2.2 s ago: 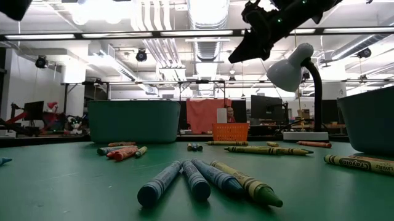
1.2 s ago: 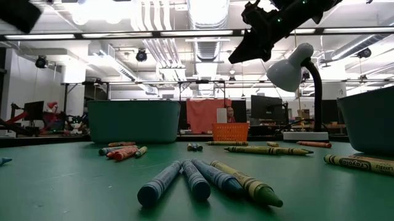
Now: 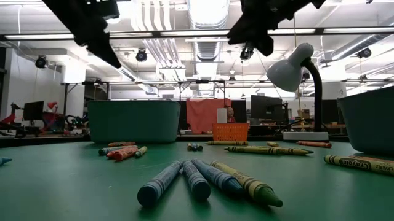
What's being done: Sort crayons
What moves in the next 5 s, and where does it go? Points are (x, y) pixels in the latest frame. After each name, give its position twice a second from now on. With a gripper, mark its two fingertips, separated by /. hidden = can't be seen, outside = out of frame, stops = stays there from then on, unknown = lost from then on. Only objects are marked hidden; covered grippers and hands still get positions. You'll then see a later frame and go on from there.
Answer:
robot's left gripper: (118, 67)/(119, 67) (132, 60)/(133, 61) (138, 58)/(138, 58) (138, 58)/(138, 58) (139, 57)/(139, 56) (143, 51)/(143, 51) (140, 51)/(141, 51) (134, 52)/(135, 52) (131, 51)/(132, 51) (125, 48)/(126, 49) (116, 35)/(117, 35)
robot's right gripper: (228, 39)/(229, 43) (239, 65)/(242, 67) (244, 88)/(246, 90) (247, 91)/(250, 93) (234, 82)/(237, 85) (224, 92)/(226, 95) (209, 103)/(212, 105) (205, 110)/(208, 111) (204, 120)/(209, 120) (196, 133)/(208, 134) (196, 137)/(208, 137)

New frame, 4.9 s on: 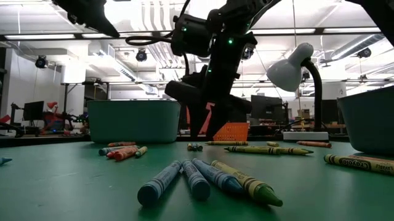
green crayon: (199, 147) (199, 147) (198, 147) (203, 147) (206, 147) (209, 136) (232, 102) (301, 77) (378, 74) hidden hidden
blue crayon: (195, 147) (195, 147) (187, 147) (195, 147) (192, 147) stops
yellow-orange crayon: (190, 147) (190, 147) (175, 147) (159, 147) (156, 147) stops
robot's left gripper: (117, 36)/(118, 36) (117, 35)/(118, 35) (117, 35)/(118, 35) (117, 35)/(118, 35) (117, 36)/(118, 36) (118, 36)/(118, 35) (120, 37)/(121, 37) (125, 42)/(126, 42) (130, 41)/(131, 41) (131, 40)/(132, 40) (133, 44)/(134, 44)
robot's right gripper: (195, 137)/(208, 137) (198, 138)/(210, 138) (204, 143)/(215, 142) (196, 136)/(208, 136) (200, 151)/(212, 150) (205, 151)/(206, 151) (219, 97)/(220, 97) (287, 84)/(288, 84) (387, 94)/(387, 94) outside outside

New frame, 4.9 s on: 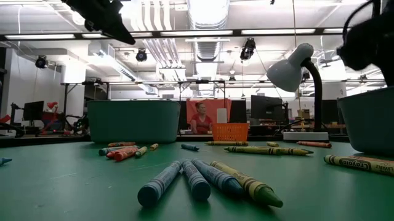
robot's left gripper: (132, 43)/(133, 43) (138, 46)/(139, 45) (137, 43)/(138, 41) (136, 57)/(137, 55) (131, 84)/(132, 83) (131, 103)/(133, 102) (129, 114)/(134, 115) (133, 113)/(139, 113) (128, 117)/(134, 117) (126, 126)/(132, 127) (130, 133)/(139, 136)
robot's right gripper: outside (301, 48)/(305, 54) (252, 36)/(254, 40) (247, 47)/(250, 51) (243, 53)/(246, 57) (238, 63)/(241, 65) (235, 58)/(238, 61) stops

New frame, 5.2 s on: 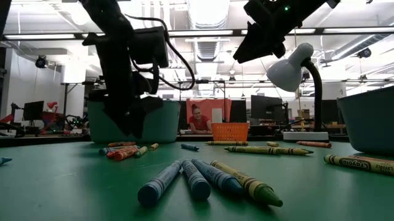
red-orange crayon: (122, 144) (122, 144) (122, 144) (123, 144) (124, 144) (132, 144) (137, 144) (141, 139) (146, 124) (144, 90) (139, 88)
robot's left gripper: (127, 134)/(137, 137) (126, 136)/(135, 140) (130, 135)/(139, 139) (132, 137)/(141, 140) (131, 141)/(140, 144) (133, 143)/(143, 145) (137, 144)/(142, 145) (140, 145)/(140, 145) (145, 125)/(145, 125) (144, 86)/(144, 86) (138, 91)/(138, 91)

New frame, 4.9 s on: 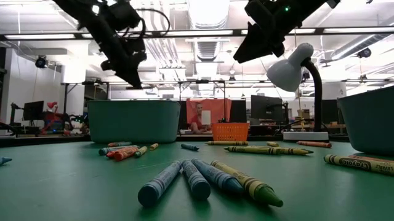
yellow crayon: (273, 144) (273, 144) (273, 144) (273, 144) (273, 144) (273, 144) (273, 144) (273, 144) (272, 144) (272, 144) (248, 117)
robot's left gripper: (138, 88)/(138, 88) (137, 113)/(137, 113) (138, 119)/(138, 120) (143, 104)/(143, 105) (150, 70)/(151, 69) (153, 44)/(154, 41) (155, 34)/(156, 31) (156, 35)/(156, 32) (157, 42)/(158, 39) (161, 46)/(161, 44) (167, 49)/(168, 46)
robot's right gripper: (235, 59)/(238, 61) (235, 59)/(238, 61) (237, 63)/(240, 65) (237, 63)/(240, 65) (231, 50)/(234, 55) (231, 49)/(235, 54) (232, 95)/(237, 98) (268, 128)/(274, 126) (269, 140)/(276, 138) (272, 152)/(277, 151) (268, 141)/(268, 141)

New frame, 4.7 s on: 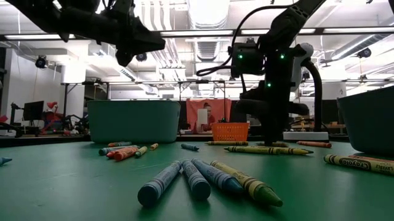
yellow crayon: (272, 144) (231, 98) (194, 56) (187, 52) (185, 53) (184, 52) (169, 50) (81, 49) hidden hidden hidden
robot's left gripper: (163, 46)/(164, 44) (170, 52)/(171, 49) (179, 44)/(180, 36) (187, 43)/(187, 34) (188, 49)/(189, 41) (192, 44)/(192, 42) (186, 36)/(186, 36) (128, 56)/(128, 56) outside outside outside
robot's right gripper: (274, 152)/(274, 152) (247, 119)/(247, 119) (192, 51)/(192, 52) (187, 54)/(187, 54) (186, 51)/(186, 51) (186, 52)/(186, 52) (190, 46)/(190, 47) (197, 51)/(197, 51) (200, 57)/(200, 57) (200, 58)/(200, 58) (204, 66)/(204, 67)

